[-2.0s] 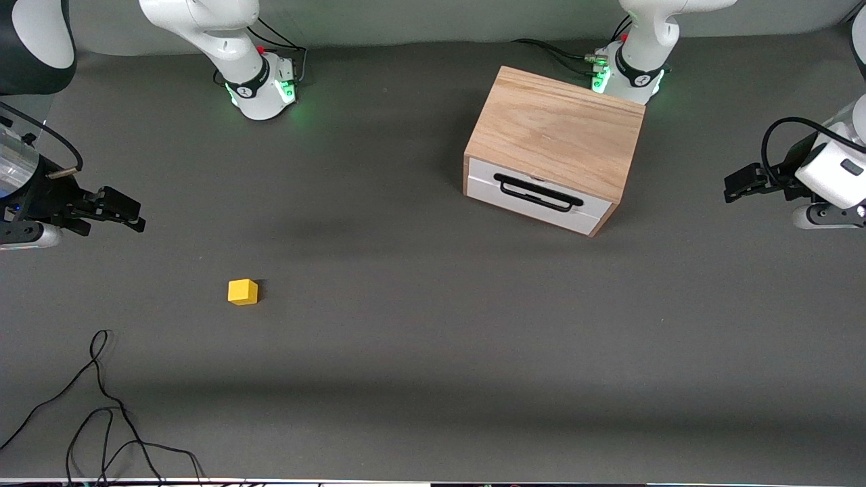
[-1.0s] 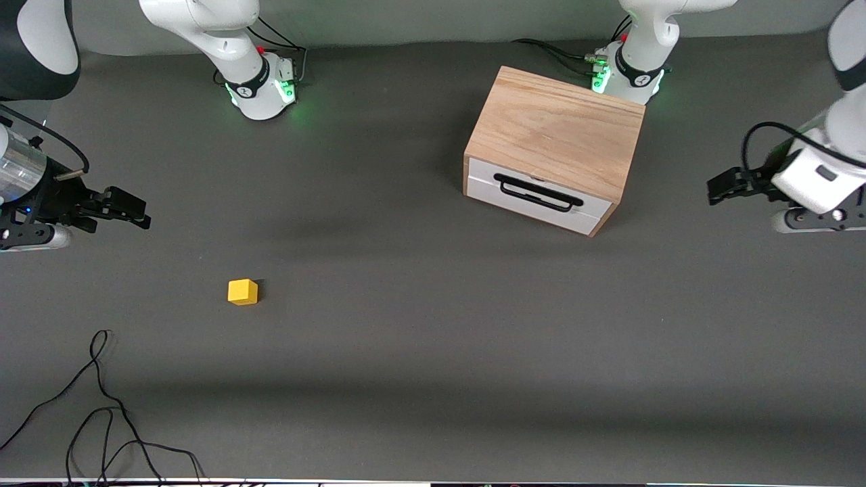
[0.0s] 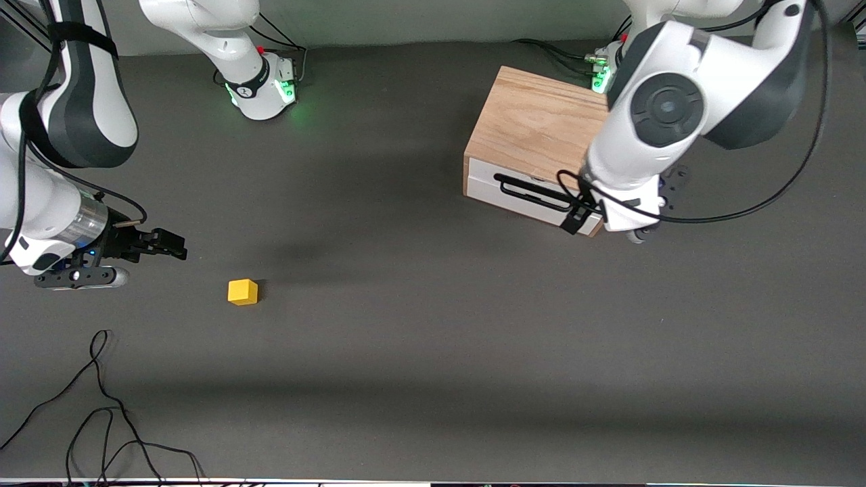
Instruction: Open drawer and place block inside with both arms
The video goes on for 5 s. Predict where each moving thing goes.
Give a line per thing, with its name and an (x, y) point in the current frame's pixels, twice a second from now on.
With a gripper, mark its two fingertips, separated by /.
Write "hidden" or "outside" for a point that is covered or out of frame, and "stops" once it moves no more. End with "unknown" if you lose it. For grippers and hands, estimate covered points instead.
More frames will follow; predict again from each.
robot's left gripper: (572, 221)/(598, 182) (533, 218)/(554, 178) (526, 237)/(540, 199) (522, 234)/(536, 197) (521, 225)/(534, 189) (523, 224)/(536, 189) (524, 224)/(536, 189) (526, 225)/(539, 189) (528, 227)/(540, 191) stops
robot's right gripper: (140, 258)/(183, 255) (156, 264)/(198, 262) (190, 278)/(228, 275) (210, 289)/(245, 286) (221, 293)/(255, 290) (223, 295)/(257, 292) (223, 294)/(257, 291) (224, 294)/(257, 292) (233, 295)/(252, 293) stops

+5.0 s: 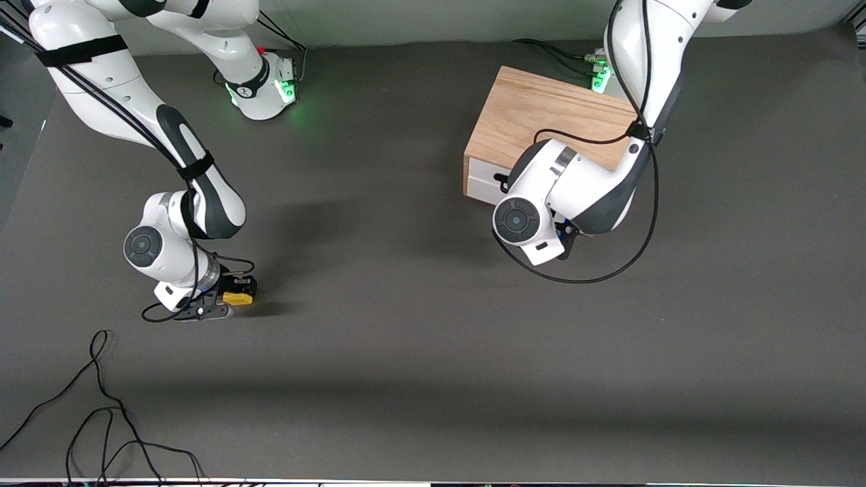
yellow block: (238, 294) (238, 294) (238, 294) (238, 294) (232, 296) (208, 289) (184, 272) (222, 259) (263, 247) (365, 228) (463, 222)
white-fronted wooden drawer: (543, 170) (543, 170) (543, 170) (542, 175) (538, 191) (532, 206) (529, 218) stops
robot's left gripper: (531, 233)/(542, 197) (530, 236)/(541, 200) (530, 236)/(541, 201) (528, 246)/(539, 210) (522, 271)/(533, 234) (517, 292)/(528, 255) (514, 306)/(526, 269) (511, 323)/(524, 285) (567, 362)/(586, 322) (696, 330)/(734, 299) (770, 276)/(821, 264)
robot's right gripper: (232, 295)/(252, 293) (232, 295)/(252, 293) (232, 295)/(252, 293) (232, 295)/(252, 293) (229, 297)/(248, 295) (201, 288)/(224, 286) (172, 273)/(197, 270) (191, 255)/(218, 254) (255, 245)/(282, 247) (369, 223)/(395, 226) (461, 224)/(485, 226)

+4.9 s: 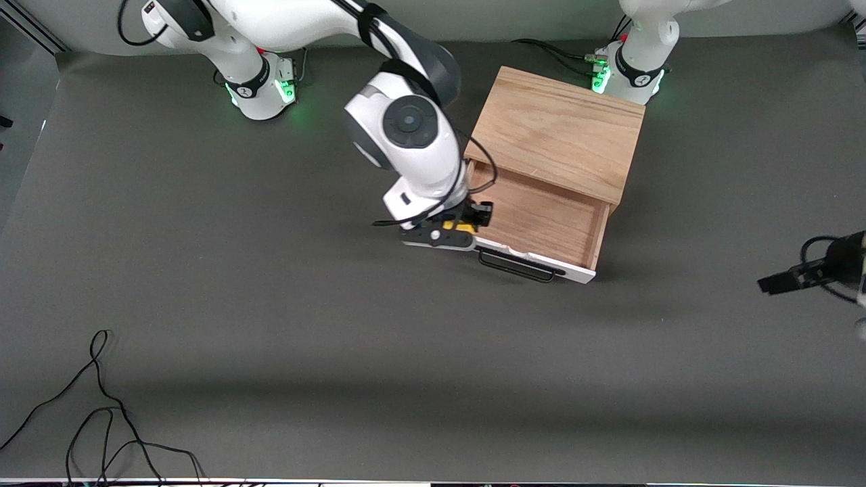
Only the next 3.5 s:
yellow block: (460, 223) (478, 218) (497, 212) stops
robot's left gripper: (764, 285)/(814, 270) (756, 248)/(809, 245) (737, 226)/(791, 225) (734, 226)/(788, 226) (720, 227)/(775, 229) (726, 227)/(781, 229) (731, 225)/(787, 226) (731, 219)/(788, 220)
robot's right gripper: (449, 225)/(474, 227) (486, 204)/(509, 206) (487, 212)/(509, 216) (492, 209)/(514, 213) (487, 208)/(523, 215) (472, 208)/(514, 217) (347, 222)/(393, 237) (182, 237)/(225, 250)

